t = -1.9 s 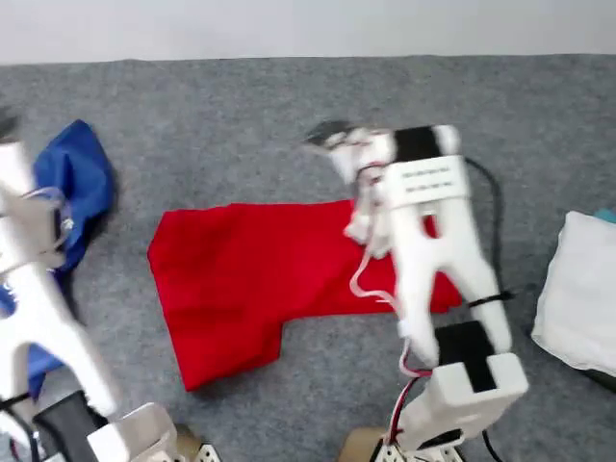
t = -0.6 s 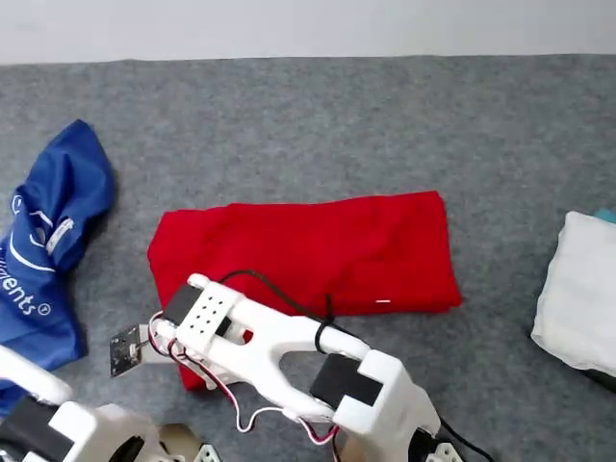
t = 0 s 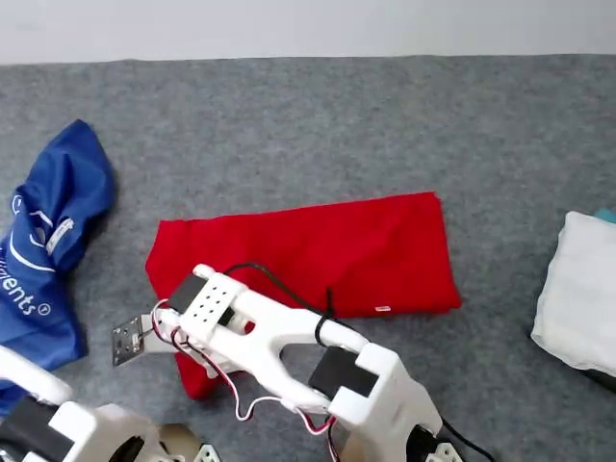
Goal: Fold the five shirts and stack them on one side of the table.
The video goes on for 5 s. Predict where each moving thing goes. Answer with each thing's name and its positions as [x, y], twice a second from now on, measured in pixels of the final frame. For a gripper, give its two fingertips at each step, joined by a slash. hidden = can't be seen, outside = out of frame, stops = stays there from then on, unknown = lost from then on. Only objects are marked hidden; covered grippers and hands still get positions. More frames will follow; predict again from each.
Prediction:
red shirt: [289, 279] [295, 269] [299, 266] [301, 262] [303, 258] [303, 257] [303, 259] stops
right gripper: [227, 360]/[229, 352] [223, 308]/[225, 300] [231, 292]/[233, 284] [233, 279]/[235, 272] [234, 252]/[237, 244] [248, 238]/[259, 222] [232, 254]/[240, 241] [216, 271]/[222, 260] [200, 288]/[203, 278] [237, 269]/[243, 260] [259, 256]/[266, 247]

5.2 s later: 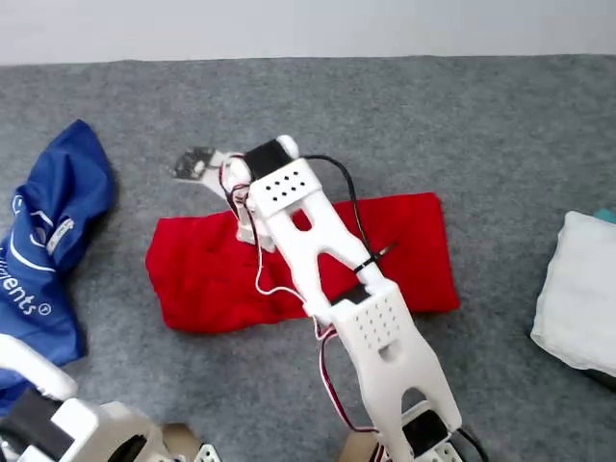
red shirt: [301, 263] [301, 263] [301, 263] [301, 263] [301, 263] [301, 263] [301, 263] [301, 263] [301, 263] [308, 263] [335, 264]
right gripper: [267, 250]/[274, 242] [257, 283]/[263, 274] [283, 288]/[290, 280] [266, 287]/[272, 278] [278, 301]/[285, 293] [297, 277]/[308, 270] [367, 250]/[388, 247] [396, 241]/[427, 241] [398, 251]/[436, 251] [414, 259]/[432, 259] [447, 260]/[457, 260]

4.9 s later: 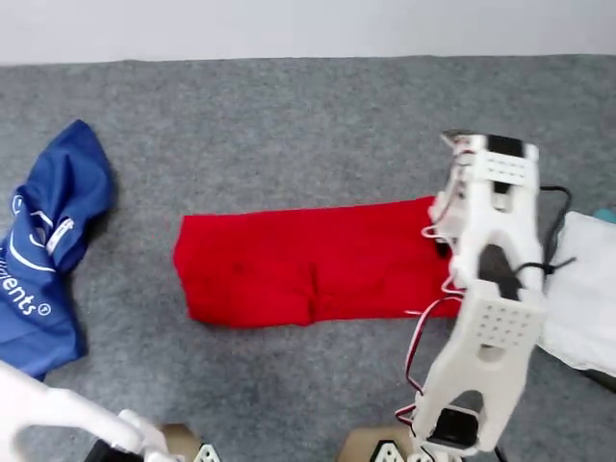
red shirt: [329, 263] [357, 267] [322, 265] [286, 265] [276, 261] [268, 259] [269, 260] [269, 260] [266, 261] stops
right gripper: [444, 257]/[453, 258] [462, 269]/[472, 269] [378, 236]/[387, 231] [274, 260]/[281, 253] [241, 253]/[247, 246] [220, 248]/[227, 240] [253, 251]/[262, 240] [274, 253]/[283, 240] [274, 254]/[283, 242] [275, 256]/[283, 244] [263, 258]/[271, 246]

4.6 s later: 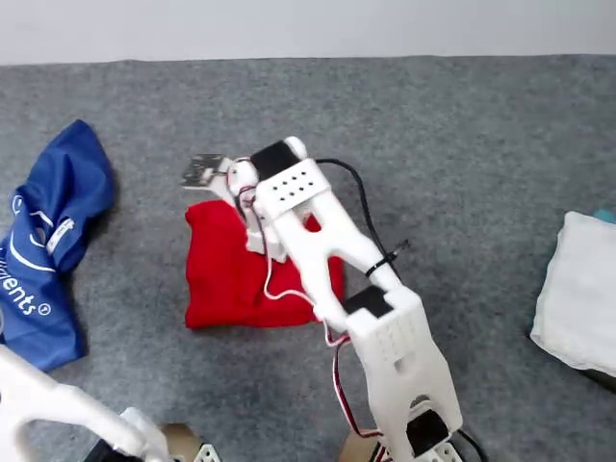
red shirt: [264, 262] [264, 262] [264, 262] [264, 262] [270, 265] [274, 268] [275, 267] [275, 267] [275, 267] [275, 267] [277, 271]
right gripper: [275, 256]/[283, 244] [260, 258]/[268, 247] [245, 260]/[253, 249] [298, 276]/[308, 268] [336, 300]/[346, 294] [335, 275]/[345, 268] [320, 228]/[331, 219] [327, 231]/[337, 223] [312, 241]/[332, 234] [301, 259]/[332, 252] [309, 275]/[331, 268]

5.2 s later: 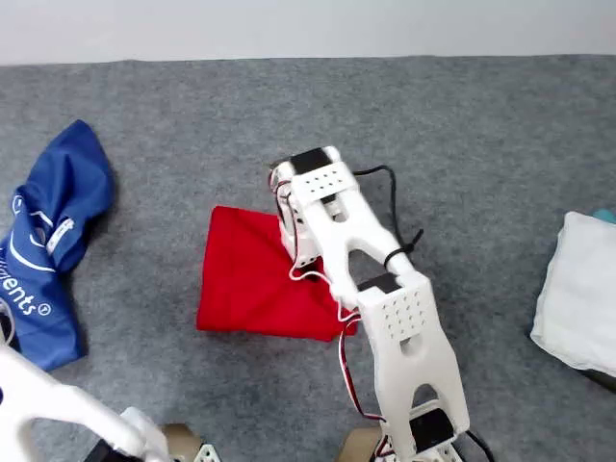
red shirt: [278, 274] [294, 255] [296, 236] [293, 234] [289, 232] [286, 230] [285, 228] [286, 222] [317, 218] [391, 219] [480, 219]
right gripper: [314, 279]/[327, 273] [331, 242]/[339, 234] [330, 213]/[333, 202] [313, 210]/[334, 206] [295, 207]/[336, 210] [278, 204]/[337, 214] [274, 226]/[309, 234] [285, 224]/[298, 228] [323, 220]/[333, 222] [394, 214]/[404, 215] [483, 216]/[492, 216]

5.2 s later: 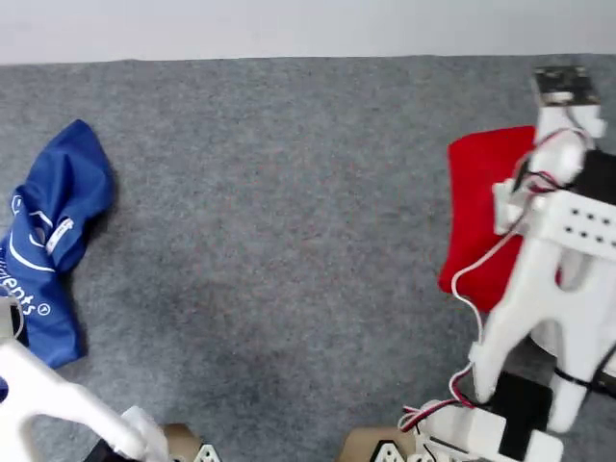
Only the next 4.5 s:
red shirt: [520, 219] [563, 254] [591, 276] [607, 283] [610, 285] [606, 287] stops
left gripper: [25, 345]/[13, 350] [25, 345]/[13, 350] [25, 345]/[13, 350] [25, 345]/[13, 350] [25, 345]/[13, 350] [25, 345]/[13, 350] [29, 345]/[17, 350] [30, 344]/[19, 350] [39, 336]/[28, 341] [57, 340]/[46, 345]
right gripper: [523, 219]/[532, 219] [577, 250]/[587, 252] outside outside outside outside [564, 315]/[575, 320] [594, 309]/[603, 314] [577, 314]/[587, 317] [536, 326]/[547, 327]

